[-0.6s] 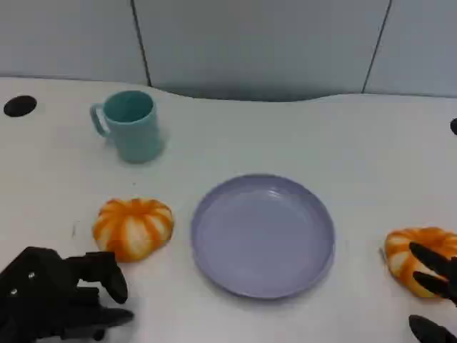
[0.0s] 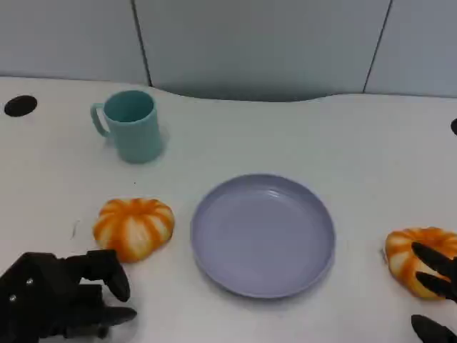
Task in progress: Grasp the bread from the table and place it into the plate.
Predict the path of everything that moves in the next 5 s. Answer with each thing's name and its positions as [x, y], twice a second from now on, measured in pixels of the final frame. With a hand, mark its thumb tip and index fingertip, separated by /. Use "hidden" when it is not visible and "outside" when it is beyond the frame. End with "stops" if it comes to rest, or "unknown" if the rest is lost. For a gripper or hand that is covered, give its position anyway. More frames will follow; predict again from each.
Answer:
orange striped round bread: [133, 229] [133, 229] [133, 229] [133, 229] [134, 228] [137, 227] [140, 218] [145, 182] [178, 176] [238, 196] [260, 213]
left black robot hand: [136, 313]/[126, 299] [135, 292]/[142, 255] [134, 271]/[158, 210] [134, 256]/[163, 191] [134, 250]/[158, 194] [136, 248]/[155, 199] [139, 238]/[151, 195] [145, 208]/[152, 167] [176, 206]/[182, 161] [226, 226]/[243, 182] [240, 240]/[271, 202]
right black robot hand: [412, 317]/[412, 244] [408, 316]/[408, 243] [404, 315]/[404, 242] [404, 316]/[404, 242] [404, 317]/[405, 242] [407, 315]/[409, 238] [411, 310]/[413, 233] [412, 308]/[414, 232] [410, 305]/[413, 230] [409, 307]/[412, 233] [406, 308]/[408, 234]

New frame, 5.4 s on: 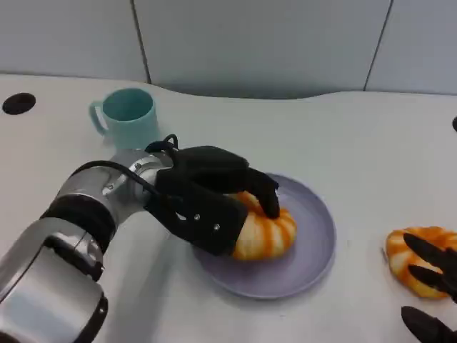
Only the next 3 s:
orange striped round bread: [257, 226] [233, 237] stops
left black robot hand: [233, 247]/[274, 217] [226, 252]/[288, 194] [198, 194]/[258, 109] [143, 259]/[175, 190] [143, 299]/[144, 279] [147, 296]/[136, 286] [150, 294]/[137, 285]
right black robot hand: [402, 309]/[404, 235] [402, 309]/[404, 235] [402, 309]/[404, 235] [406, 308]/[408, 234] [416, 308]/[418, 232] [417, 310]/[418, 234] [419, 311]/[419, 235]

